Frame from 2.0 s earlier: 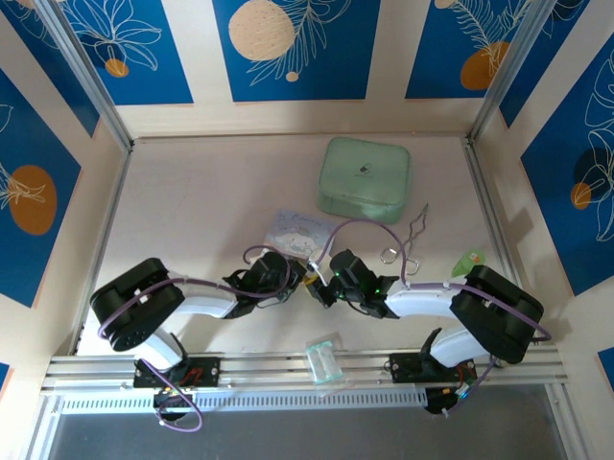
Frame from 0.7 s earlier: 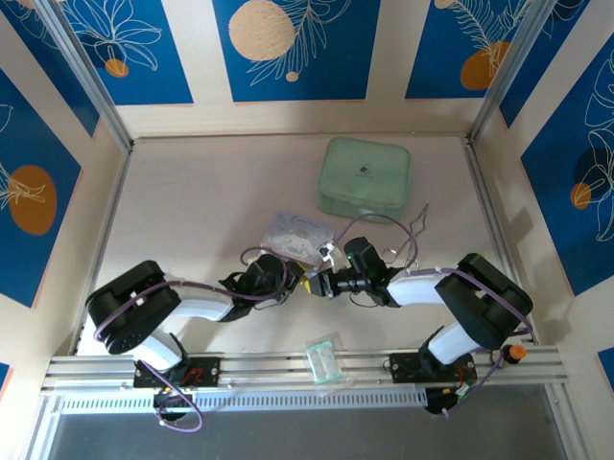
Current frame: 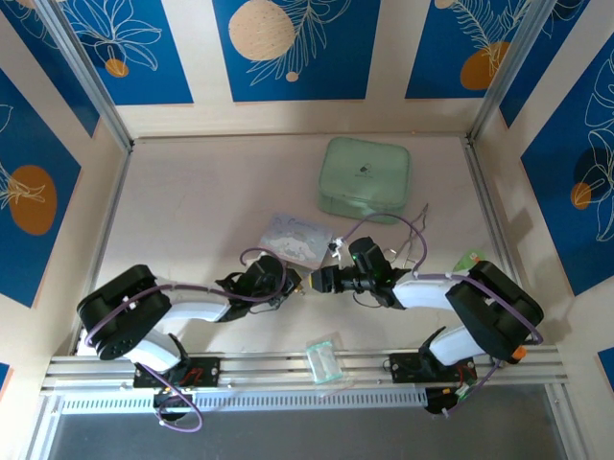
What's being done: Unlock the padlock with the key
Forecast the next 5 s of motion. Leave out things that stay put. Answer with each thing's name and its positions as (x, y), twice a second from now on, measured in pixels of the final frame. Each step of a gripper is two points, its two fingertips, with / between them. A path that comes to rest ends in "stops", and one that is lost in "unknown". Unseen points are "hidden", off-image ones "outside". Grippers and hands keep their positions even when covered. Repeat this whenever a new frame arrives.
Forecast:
lavender cartoon tin box: (296, 244) (296, 244) (287, 246) (278, 246) (277, 245) (276, 244) (276, 244) stops
brass padlock: (295, 283) (293, 285) hidden hidden (272, 290) hidden hidden hidden hidden hidden (272, 288)
small silver key: (302, 292) (298, 296) (287, 299) (276, 302) (272, 304) hidden hidden hidden hidden hidden hidden
robot's left gripper: (297, 281)/(299, 279) (293, 283)/(296, 281) (286, 285)/(288, 284) (274, 287)/(277, 287) (272, 286)/(275, 285) (268, 284)/(273, 284) (264, 285)/(270, 286) (264, 289)/(272, 289) (265, 291)/(270, 292) (262, 290)/(271, 293) (266, 296)/(274, 299)

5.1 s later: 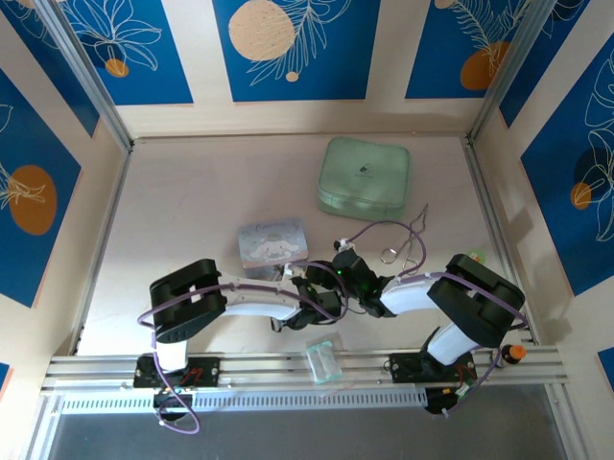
brass padlock: (272, 288) (272, 288) hidden (272, 289) hidden hidden hidden (279, 287) (281, 287) stops
small silver key: hidden hidden hidden (265, 301) hidden hidden hidden (272, 298) (273, 299) stops
robot's left gripper: (267, 296)/(275, 299) (269, 295)/(282, 299) (244, 273)/(280, 273) (228, 269)/(259, 259) (228, 269)/(257, 259) (223, 270)/(253, 259) (222, 271)/(252, 260) (226, 261)/(255, 252) (223, 257)/(252, 250) (233, 232)/(261, 245) (259, 238)/(277, 260)
robot's right gripper: (313, 266)/(328, 268) (313, 266)/(329, 269) (311, 272)/(337, 274) (275, 293)/(303, 283) (268, 296)/(289, 285) (268, 292)/(283, 284) (272, 291)/(279, 287) (278, 291)/(283, 289) (282, 290)/(285, 289) (287, 290)/(289, 289) (289, 289)/(290, 289)

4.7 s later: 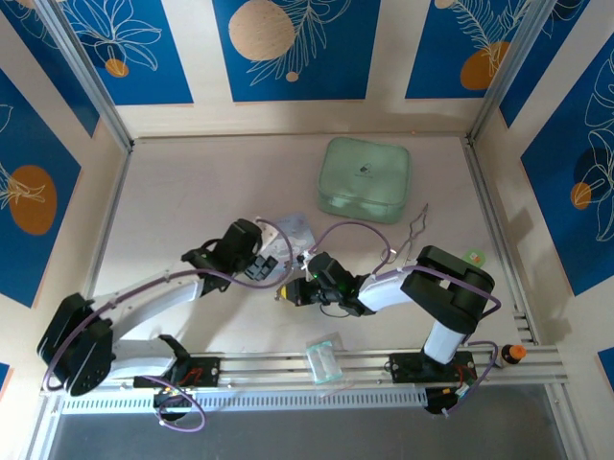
brass padlock: (284, 286) (285, 286) (285, 285) (286, 285) (286, 284) (285, 283) (285, 280) (290, 275) (295, 271) (298, 269) (302, 268)
small silver key: (277, 298) (278, 297) (278, 297) (278, 296) (278, 296) (279, 293) (277, 289) hidden (289, 277) (293, 275) (297, 273)
robot's left gripper: (246, 239)/(269, 258) (261, 236)/(278, 258) (262, 229)/(280, 253) (271, 240)/(283, 266) (270, 253)/(278, 269) (271, 256)/(275, 265) stops
robot's right gripper: (288, 289)/(289, 289) (289, 289)/(290, 289) (290, 288)/(291, 288) (290, 289)/(291, 289) (289, 289)/(290, 289) (290, 286)/(290, 286) (290, 282)/(290, 283) (295, 275)/(295, 275) (299, 268)/(299, 268) (305, 266)/(305, 266) (306, 267)/(306, 267)

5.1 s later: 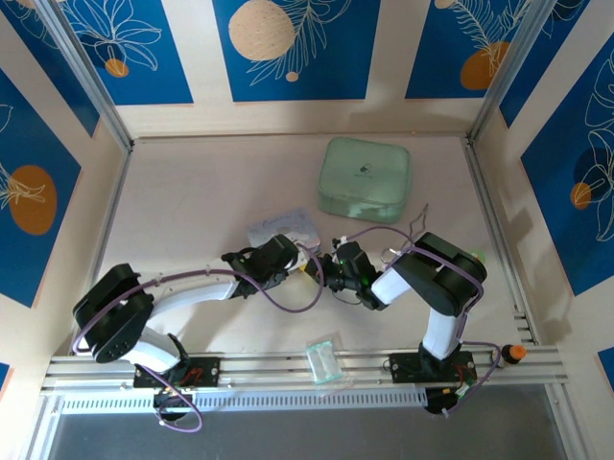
brass padlock: (303, 267) (310, 273) (331, 283) (344, 294) (351, 292) stops
small silver key: (297, 272) (301, 281) (321, 293) (335, 305) (342, 304) (345, 302) (348, 303) (351, 305) stops
robot's left gripper: (270, 251)/(277, 265) (257, 244)/(276, 269) (256, 238)/(285, 259) (251, 242)/(281, 261) (248, 243)/(278, 262) (246, 240)/(277, 258) (243, 243)/(275, 261) (239, 246)/(271, 264) (236, 243)/(270, 258) (173, 235)/(211, 237) (161, 234)/(197, 233)
robot's right gripper: (306, 267)/(306, 267) (314, 275)/(314, 275) (334, 286)/(335, 286) (345, 297)/(352, 300) (353, 295)/(364, 296) (359, 280)/(364, 280) (350, 279)/(354, 279) (339, 291)/(342, 291) (335, 277)/(350, 277) (380, 230)/(413, 231) (403, 221)/(434, 225)

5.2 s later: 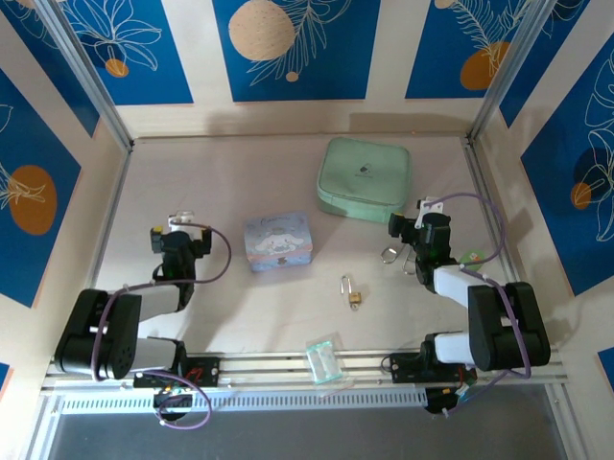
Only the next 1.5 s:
robot's left gripper: (163, 228)/(198, 227) (168, 221)/(203, 221) (176, 221)/(209, 220) (176, 220)/(209, 219)

